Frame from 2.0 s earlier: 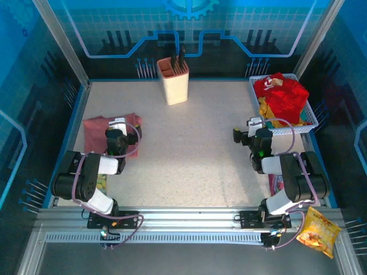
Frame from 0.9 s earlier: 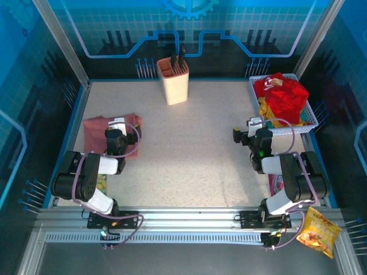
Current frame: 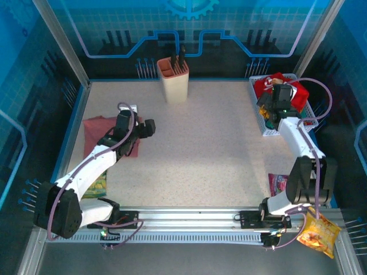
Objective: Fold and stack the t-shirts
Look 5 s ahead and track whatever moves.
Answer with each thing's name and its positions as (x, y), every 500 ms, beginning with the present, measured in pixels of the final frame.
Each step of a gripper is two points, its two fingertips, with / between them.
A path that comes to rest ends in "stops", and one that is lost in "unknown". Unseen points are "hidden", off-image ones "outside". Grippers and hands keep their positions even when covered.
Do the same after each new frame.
red t-shirt: (283, 97) (283, 97) (282, 97) (282, 97) (276, 97) (254, 103) (227, 119) (207, 136) (203, 139) (200, 142) (200, 142)
robot's left gripper: (133, 125)/(150, 123) (143, 142)/(158, 140) (148, 146)/(163, 145) (151, 148)/(166, 147) (154, 146)/(169, 144) (149, 133)/(165, 131) (139, 134)/(154, 131) (132, 141)/(150, 136) (131, 146)/(149, 141) (137, 150)/(154, 145) (138, 149)/(154, 144)
robot's right gripper: (266, 99)/(285, 109) (266, 100)/(279, 110) (275, 105)/(278, 108) (286, 102)/(287, 102) (280, 98)/(281, 98) (240, 106)/(241, 106) (188, 120)/(189, 119) (158, 135)/(177, 122) (202, 140)/(221, 135) (241, 143)/(258, 152) (245, 147)/(253, 152)

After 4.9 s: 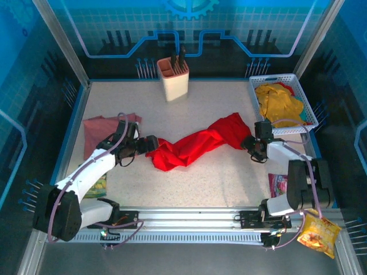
red t-shirt: (200, 143) (202, 139) (201, 134) (191, 134) (187, 137) (188, 136) (188, 136) (195, 133) (201, 141) (202, 149) (200, 150)
robot's left gripper: (138, 148)/(155, 144) (139, 150)/(155, 146) (171, 156)/(179, 155) (192, 167)/(206, 166) (159, 162)/(174, 159) (146, 146)/(160, 142) (148, 150)/(161, 147) (155, 141)/(155, 141) (151, 151)/(151, 151) (151, 172)/(163, 169) (178, 129)/(189, 128)
robot's right gripper: (245, 145)/(254, 152) (242, 134)/(242, 134) (199, 85)/(199, 85) (151, 109)/(162, 104) (174, 123)/(193, 117) (200, 166)/(219, 161) (195, 174)/(206, 172) (235, 152)/(235, 152) (274, 140)/(277, 142) (260, 137)/(279, 145) (244, 147)/(263, 154)

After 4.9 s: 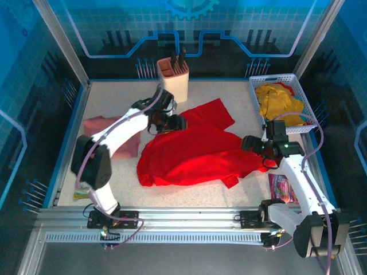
red t-shirt: (200, 150) (200, 150) (196, 148) (193, 148) (190, 147) (189, 147) (187, 147) stops
robot's left gripper: (172, 130)/(184, 129) (186, 131)/(198, 133) (172, 129)/(179, 131) (143, 140)/(155, 140) (143, 145)/(156, 144) (140, 157)/(153, 155) (141, 159)/(154, 157) stops
robot's right gripper: (246, 145)/(265, 151) (242, 148)/(261, 154) (241, 148)/(259, 154) (244, 148)/(262, 155) (241, 133)/(256, 140) (240, 126)/(249, 129) (232, 125)/(232, 125) (212, 136)/(229, 134) (224, 131)/(235, 131) (222, 132)/(231, 132) (228, 133)/(228, 133)

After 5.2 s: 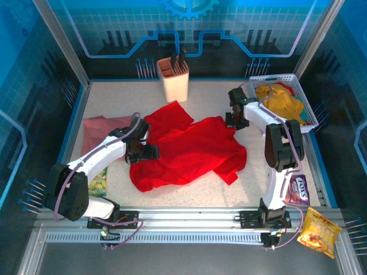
red t-shirt: (185, 147) (190, 145) (190, 145) (190, 145) (190, 145) (190, 145) (191, 144) (193, 144) (195, 144) (194, 144) (194, 147)
robot's left gripper: (142, 159)/(156, 157) (140, 158)/(154, 155) (135, 167)/(149, 163) (138, 182)/(151, 176) (140, 194)/(148, 189) (137, 199)/(148, 193) (138, 195)/(148, 190) (140, 178)/(149, 174) (146, 168)/(146, 168) (129, 157)/(129, 156) (132, 161)/(132, 161)
robot's right gripper: (233, 126)/(234, 126) (250, 100)/(255, 101) (221, 124)/(241, 125) (228, 166)/(244, 165) (230, 180)/(243, 181) (231, 179)/(239, 180) (233, 174)/(234, 174) (236, 170)/(236, 170) (246, 173)/(246, 173) (265, 165)/(265, 165) (264, 172)/(264, 172)

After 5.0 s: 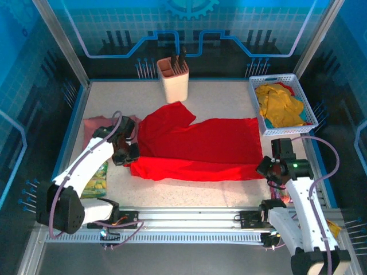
robot's left gripper: (132, 160)/(133, 160) (135, 144)/(146, 141) (140, 172)/(151, 170) (151, 175)/(159, 173) (164, 157)/(165, 157) (160, 151)/(171, 151) (140, 175)/(150, 174) (146, 165)/(154, 165) (148, 166)/(155, 166) (151, 166)/(151, 166) (152, 174)/(152, 174)
robot's right gripper: (263, 171)/(264, 171) (253, 160)/(264, 169) (244, 153)/(260, 165) (242, 154)/(258, 165) stops

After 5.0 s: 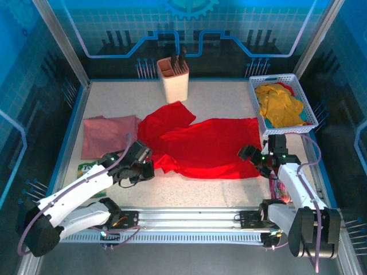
red t-shirt: (197, 145) (191, 149) (189, 152) (188, 154) (188, 155) (188, 155) (188, 155) (190, 156) (193, 159) stops
robot's left gripper: (151, 174)/(151, 174) (139, 196)/(140, 196) (135, 209)/(135, 208) (127, 206)/(137, 200) (144, 171)/(153, 165) (144, 162)/(153, 158) (147, 159)/(155, 155) (149, 156)/(157, 152) (161, 163)/(169, 161) (162, 149)/(172, 146) (168, 136)/(177, 133)
robot's right gripper: (241, 155)/(256, 167) (243, 154)/(258, 166) (246, 157)/(262, 167) (252, 160)/(268, 169) (251, 156)/(263, 161) (255, 158)/(256, 159) (262, 157)/(262, 158) (264, 175)/(265, 175) (258, 168)/(274, 177) (237, 148)/(258, 154) (227, 140)/(246, 145)

